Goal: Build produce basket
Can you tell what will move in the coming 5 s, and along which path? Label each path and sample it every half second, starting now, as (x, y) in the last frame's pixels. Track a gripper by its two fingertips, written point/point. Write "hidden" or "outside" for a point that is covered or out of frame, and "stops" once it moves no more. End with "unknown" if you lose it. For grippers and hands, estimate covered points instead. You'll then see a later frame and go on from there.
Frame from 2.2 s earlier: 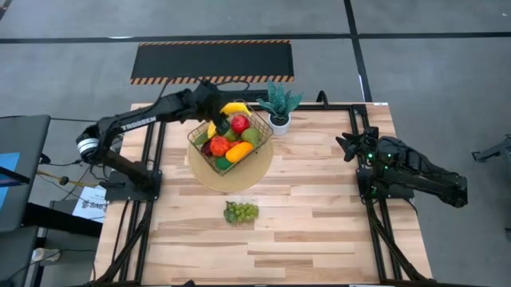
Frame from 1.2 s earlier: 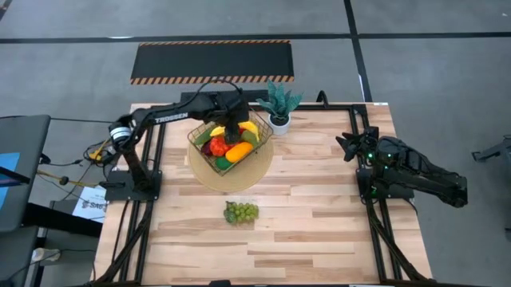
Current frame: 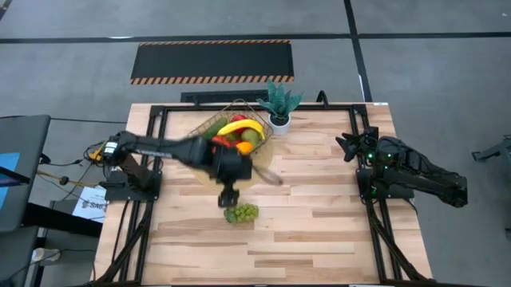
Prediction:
green grape bunch: (241, 213) (241, 213) (242, 213) (242, 213) (244, 213) (252, 208) (256, 176) (240, 129) (229, 129) (230, 131) (230, 133)
robot's left gripper: (239, 173)/(239, 190) (239, 200)/(240, 220) (240, 200)/(243, 218) (238, 201)/(241, 216) (242, 208)/(244, 215) (255, 204)/(256, 207) (262, 171)/(262, 173) (239, 118)/(240, 119) (236, 121)/(237, 123) (238, 121)/(242, 127) (245, 113)/(253, 124)

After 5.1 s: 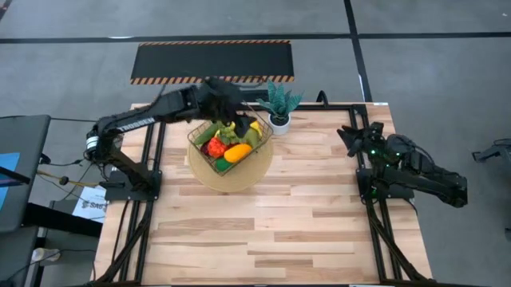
robot's left gripper: (247, 109)/(255, 120) (230, 104)/(236, 119) (204, 134)/(208, 145) (194, 144)/(198, 154) (194, 148)/(197, 157) (193, 152)/(197, 160) stops
robot's right gripper: (337, 130)/(342, 127) (339, 135)/(341, 128) (330, 142)/(332, 135) (321, 159)/(321, 150) stops

